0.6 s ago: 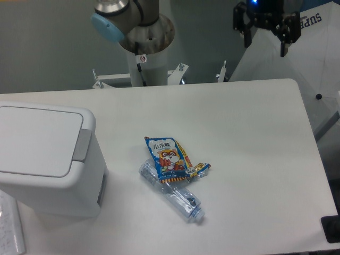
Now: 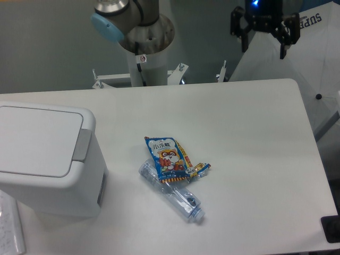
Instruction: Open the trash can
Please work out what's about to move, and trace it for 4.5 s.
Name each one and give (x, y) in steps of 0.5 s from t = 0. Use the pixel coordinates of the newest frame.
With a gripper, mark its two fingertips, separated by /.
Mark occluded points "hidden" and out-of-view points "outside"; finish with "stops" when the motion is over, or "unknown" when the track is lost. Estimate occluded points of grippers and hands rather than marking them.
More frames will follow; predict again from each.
white trash can lid: (37, 141) (37, 141) (37, 141) (37, 141) (37, 141) (37, 141) (37, 141) (37, 141) (36, 140) (15, 121)
gripper: (285, 55)/(249, 49) (273, 65)/(236, 61) (235, 84)/(196, 81) (186, 118)/(146, 116) (155, 141)/(114, 139) (132, 147)/(91, 144) (128, 151)/(87, 148) (125, 153)/(85, 149) (126, 155)/(86, 152) (127, 155)/(86, 152)

